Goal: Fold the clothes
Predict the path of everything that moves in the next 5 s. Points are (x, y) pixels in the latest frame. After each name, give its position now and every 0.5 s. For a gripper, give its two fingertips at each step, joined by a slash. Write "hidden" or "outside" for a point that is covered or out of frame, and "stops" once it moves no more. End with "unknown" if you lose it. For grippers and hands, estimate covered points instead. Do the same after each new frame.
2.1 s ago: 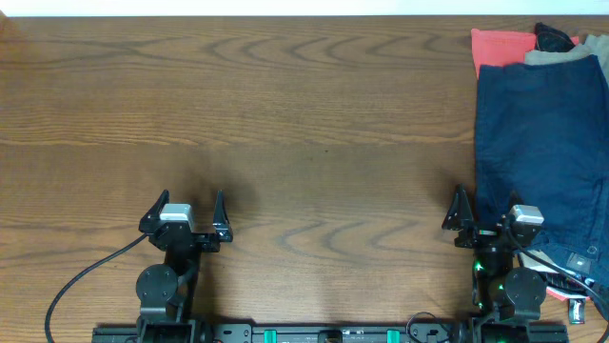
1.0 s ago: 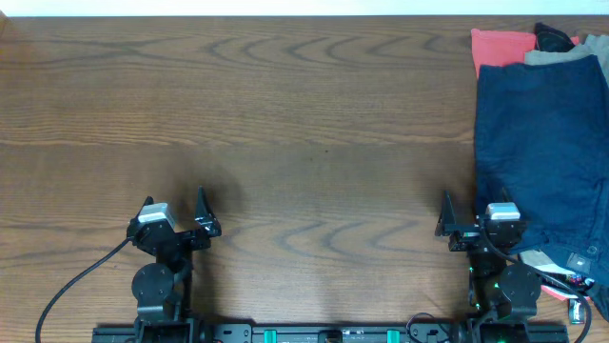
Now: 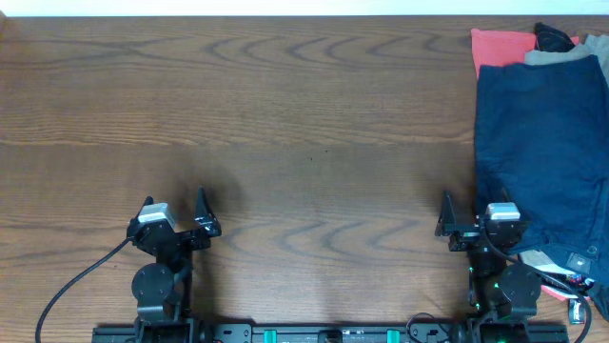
navy blue shorts: (550, 162) (550, 162) (550, 162) (550, 162) (550, 162) (550, 162) (550, 162) (550, 161) (533, 165) (481, 168) (448, 164)
robot's left gripper: (152, 197)/(201, 190) (152, 197)/(201, 190) (152, 197)/(201, 190) (156, 202)/(204, 194) (162, 202)/(209, 192) (166, 214)/(213, 202) (167, 215)/(214, 203) (167, 215)/(215, 203) (167, 214)/(215, 203) (166, 207)/(214, 195) (168, 206)/(213, 190)
robot's right gripper: (446, 191)/(499, 188) (446, 191)/(499, 188) (446, 191)/(499, 188) (444, 192)/(496, 189) (446, 193)/(499, 192) (444, 198)/(494, 199) (460, 209)/(505, 218) (488, 219)/(488, 219) (457, 150)/(457, 150) (354, 154)/(354, 154) (366, 184)/(412, 177)

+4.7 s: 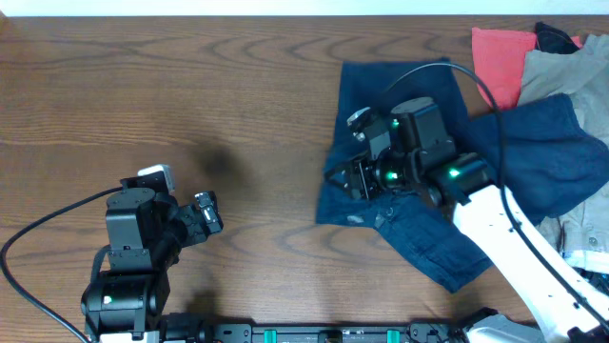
navy blue shorts: (455, 167) (443, 162) (438, 159) (438, 159) (436, 161) (365, 153) (312, 146) stops
robot's left gripper: (166, 206)/(214, 194) (184, 200)/(225, 184) (237, 204)/(270, 187) (293, 194)/(324, 189) (326, 195)/(326, 195) (244, 154)/(245, 153) (192, 177)/(218, 149) (228, 252)/(261, 222) (244, 266)/(284, 238) (266, 279)/(294, 240) (275, 271)/(288, 241)
robot's right gripper: (326, 177)/(345, 167) (408, 174)/(458, 176) (430, 181)/(481, 187) (431, 186)/(483, 191) (431, 187)/(483, 192) (432, 189)/(484, 195) (431, 184)/(482, 191) (431, 177)/(480, 192) (435, 176)/(484, 194) (440, 178)/(488, 196) (440, 179)/(488, 197)

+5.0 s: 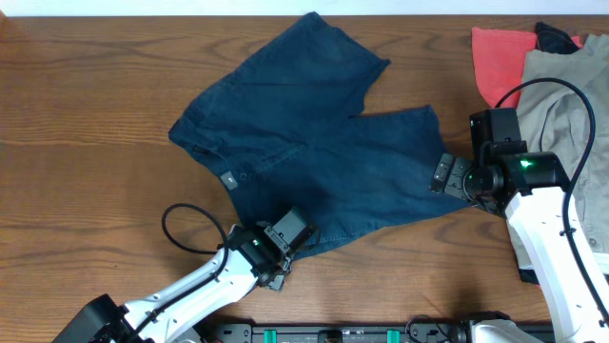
navy blue shorts: (309, 146) (304, 151) (300, 157) (293, 164) (291, 166) (303, 168) (317, 170) (328, 164) (332, 148) (325, 142) (309, 133)
robot's left gripper: (275, 271)/(288, 241) (261, 261)/(262, 260) (227, 240)/(228, 239) (214, 252)/(215, 251) (212, 255)/(213, 254) (213, 256)/(214, 255) (242, 249)/(243, 249) (276, 262)/(277, 261) (249, 221)/(251, 220) (223, 172)/(224, 170) (199, 154)/(199, 153)
robot's right gripper: (440, 179)/(488, 197) (440, 185)/(488, 203) (414, 221)/(455, 243) (404, 252)/(441, 278) (390, 254)/(417, 281) (399, 261)/(399, 261) (445, 216)/(445, 216) (488, 208)/(488, 208) (464, 134)/(464, 134) (423, 90)/(423, 90) (383, 75)/(383, 75)

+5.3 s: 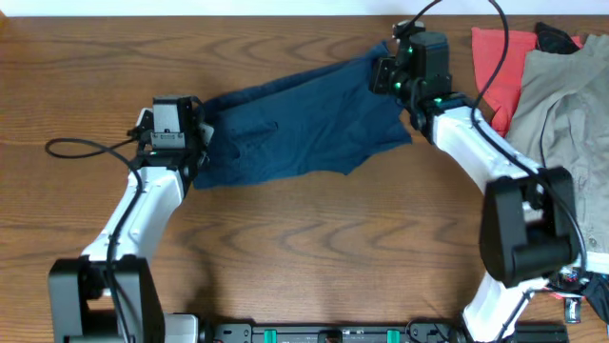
navy blue shorts: (303, 126) (297, 124) (319, 133) (341, 143) (359, 151) (362, 151) (365, 151) (352, 160) (338, 170) (326, 179) (324, 181)
robot's left gripper: (195, 133)/(196, 131) (177, 144)/(184, 128) (181, 180)/(190, 164) (182, 194)/(193, 180) (202, 164)/(226, 147) (234, 155)/(262, 142) (268, 156)/(271, 155) (261, 168)/(263, 168) (255, 154)/(256, 153) (252, 157)/(253, 156) (252, 161)/(253, 160)
robot's right gripper: (371, 53)/(378, 54) (365, 83)/(403, 90) (385, 111)/(400, 115) (439, 160)/(439, 160) (464, 179)/(468, 180) (461, 153)/(484, 161) (449, 147)/(472, 155) (411, 138)/(411, 138) (312, 188)/(312, 188) (278, 204)/(282, 202) (368, 161)/(376, 161)

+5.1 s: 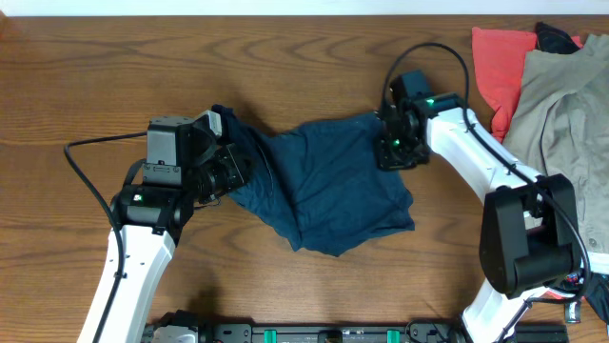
navy blue shorts: (324, 181) (338, 183) (343, 191) (355, 200) (366, 205) (367, 208) (368, 210) (371, 221) (371, 221) (371, 221) (299, 159)
robot's left gripper: (252, 161)/(253, 160) (287, 166)/(288, 166) (346, 173)/(347, 173) (352, 180)/(353, 180) (373, 195)/(397, 199) (296, 128)/(322, 124) (293, 130)/(319, 127) (314, 142)/(338, 144) (316, 154)/(344, 158) (344, 175)/(345, 175) (263, 126)/(264, 126)
robot's right gripper: (380, 166)/(388, 165) (381, 186)/(386, 185) (362, 200)/(368, 199) (385, 213)/(389, 213) (452, 197)/(460, 198) (405, 186)/(415, 187) (405, 231)/(405, 231) (410, 255)/(412, 255) (410, 255)/(415, 256) (410, 255)/(415, 256) (413, 234)/(431, 239)

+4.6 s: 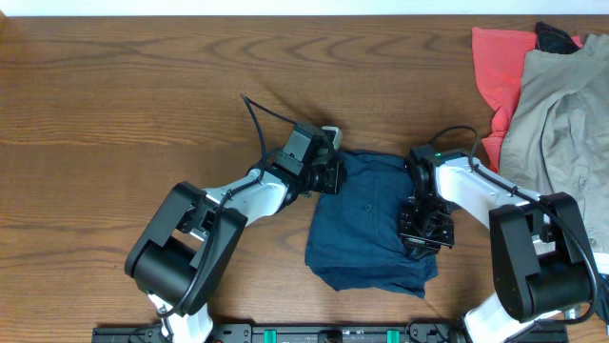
navy blue shorts: (371, 221) (281, 143) (198, 130) (163, 126) (158, 126) (157, 126) (147, 123) (135, 120) (134, 120) (130, 119) (117, 120)
robot's left gripper: (344, 173)/(345, 173) (214, 112)/(215, 111) (92, 153)/(110, 117) (81, 166)/(101, 127) (152, 138)/(186, 111) (205, 146)/(245, 141) (176, 134)/(217, 128) (177, 131)/(218, 125) (217, 124)/(257, 125) (198, 124)/(238, 125) (169, 121)/(210, 117)
robot's right gripper: (410, 255)/(417, 257) (414, 221)/(440, 229) (416, 214)/(450, 223) (417, 213)/(452, 223) (417, 213)/(452, 222) (417, 216)/(453, 225) (417, 216)/(453, 226) (417, 215)/(453, 224) (416, 213)/(453, 223) (416, 214)/(454, 224) (413, 207)/(453, 218)

